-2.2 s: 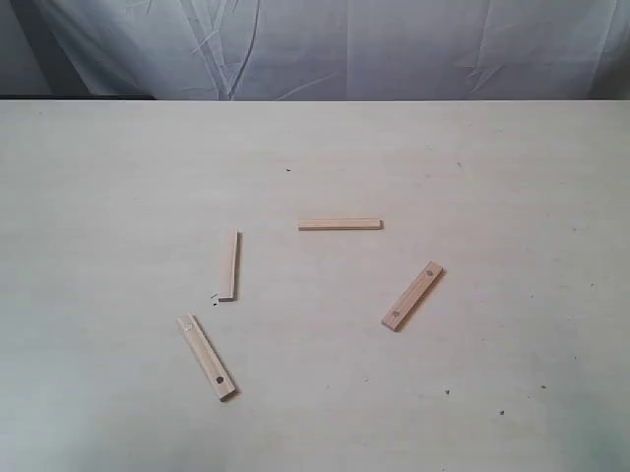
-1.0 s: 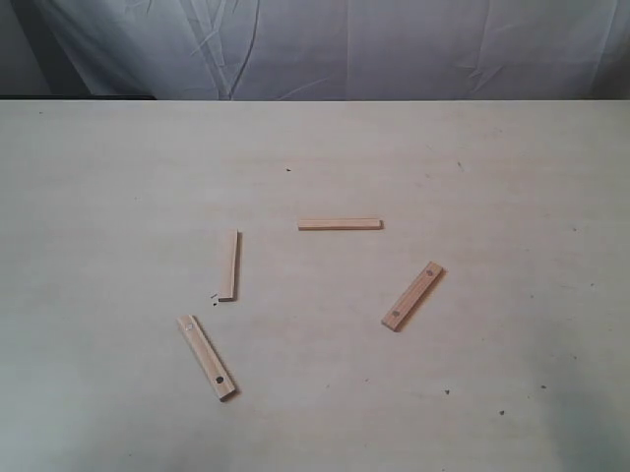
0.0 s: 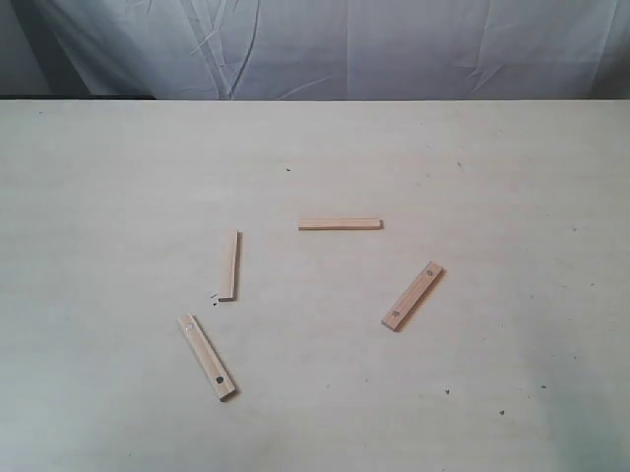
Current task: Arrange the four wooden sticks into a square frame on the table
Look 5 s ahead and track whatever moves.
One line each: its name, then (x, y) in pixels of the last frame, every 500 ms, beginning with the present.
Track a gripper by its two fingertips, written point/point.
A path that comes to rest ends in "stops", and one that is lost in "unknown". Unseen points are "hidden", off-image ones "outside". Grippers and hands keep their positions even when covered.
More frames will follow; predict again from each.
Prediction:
plain wooden stick: (228, 265) (228, 265) (228, 265) (228, 265) (228, 265) (228, 265) (239, 256) (269, 240) (312, 252) (315, 247) (314, 246)
robot's left gripper: outside outside outside (55, 213)/(55, 213) (221, 226)/(222, 226) (220, 258)/(255, 261) (222, 272)/(242, 274) (280, 244)/(299, 243) (308, 259)/(326, 256) (314, 253)/(332, 249) (313, 252)/(332, 247)

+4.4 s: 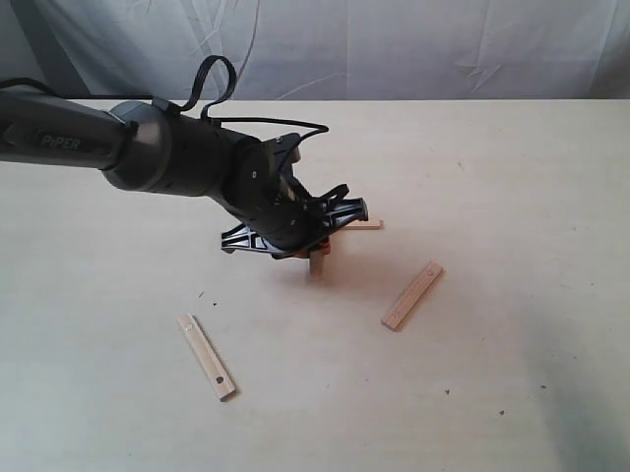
wooden stick with two dots: (412, 296) (412, 296) (412, 296) (412, 296) (412, 296) (412, 296) (412, 296) (412, 296) (412, 298) (399, 280) (378, 250)
robot's left gripper: (314, 254)/(332, 249) (314, 253)/(331, 249) (306, 256)/(339, 249) (249, 188)/(250, 188) (133, 173)/(134, 173) (103, 125)/(104, 125) (105, 124)/(105, 124) (109, 123)/(110, 123) stops
robot's right gripper: outside outside outside outside outside (551, 258)/(551, 258) (402, 249)/(402, 249) (395, 281)/(433, 301) (404, 296)/(421, 305) (366, 228)/(385, 229) (369, 250)/(386, 248)

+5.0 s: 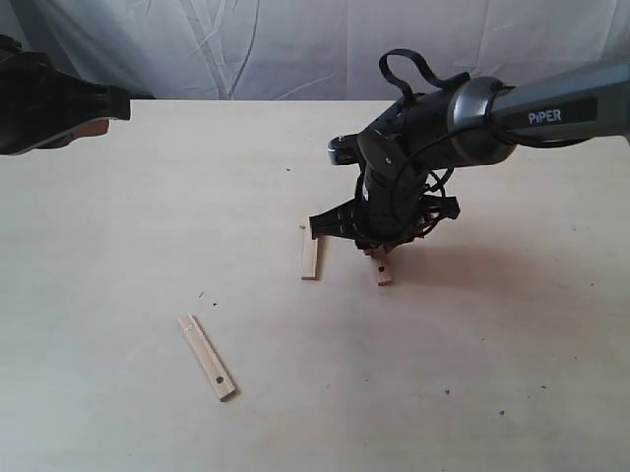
plain wooden stick: (311, 245) (320, 240) (330, 236) stops
plain wooden stick: (341, 224) (352, 222) (363, 221) (365, 220) stops
wooden stick with two dots: (378, 250) (385, 249) (391, 248) (393, 248) (393, 248) (393, 248) (393, 248) (393, 248) (393, 248) (392, 249) (389, 253)
wooden stick with two dots: (207, 357) (207, 357) (207, 357) (207, 357) (207, 357) (220, 333) (236, 304) (331, 252) (354, 243) (355, 260) (354, 264)
robot's left gripper: (111, 121)/(111, 121) (113, 120)/(114, 120) (111, 119)/(112, 119) (19, 110)/(20, 110) (2, 110)/(3, 110) (4, 112)/(5, 112) (9, 123)/(10, 123) (55, 130)/(56, 130) (69, 125)/(70, 125) (69, 124)/(70, 124) (71, 118)/(71, 118)
robot's right gripper: (369, 250)/(386, 248) (377, 243)/(395, 243) (375, 247)/(414, 248) (288, 257)/(335, 251) (181, 334)/(230, 311) (191, 370)/(230, 343) (220, 354)/(238, 340) (349, 254)/(362, 240) (354, 254)/(361, 238) (356, 273)/(361, 257) (346, 277)/(362, 245)

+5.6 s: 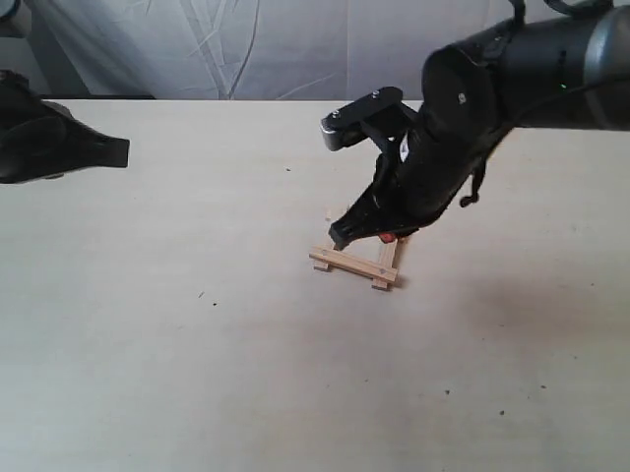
robot's left gripper: (105, 147)/(105, 147) (117, 198)/(118, 198) (40, 215)/(41, 215) (9, 199)/(10, 199) (6, 198)/(7, 198) (6, 198)/(7, 198) (3, 198)/(4, 198) (3, 197)/(4, 198) outside outside outside
robot's right gripper: (384, 233)/(385, 232) (498, 214)/(499, 213) (599, 164)/(599, 164) outside outside outside outside stops

